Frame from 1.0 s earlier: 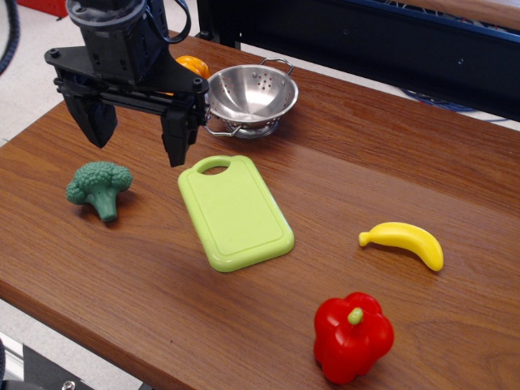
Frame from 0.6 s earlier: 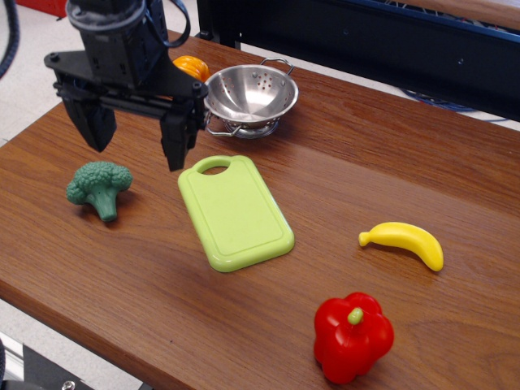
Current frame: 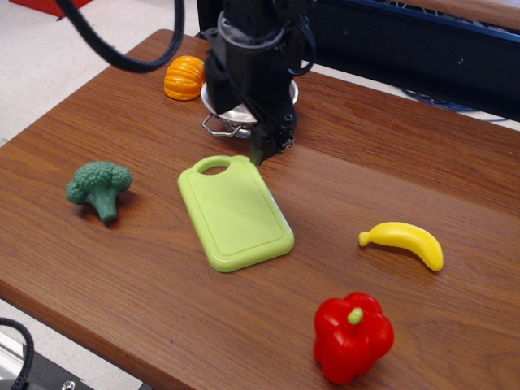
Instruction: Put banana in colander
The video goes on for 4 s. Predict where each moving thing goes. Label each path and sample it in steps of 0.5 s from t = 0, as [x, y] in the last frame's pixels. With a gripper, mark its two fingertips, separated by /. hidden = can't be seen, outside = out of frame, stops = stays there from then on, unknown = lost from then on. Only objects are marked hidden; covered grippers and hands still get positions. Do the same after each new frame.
yellow toy banana: [405, 241] [405, 241] [405, 241] [405, 238] [406, 219] [307, 114] [199, 45] [215, 76] [217, 91]
black robot gripper: [219, 113]/[258, 165] [331, 147]/[339, 204] [397, 192]/[387, 246] [402, 217]/[388, 257] [399, 216]/[391, 236] [291, 114]/[293, 131] [173, 49]/[188, 63] [192, 61]/[217, 81] [208, 54]/[243, 84]

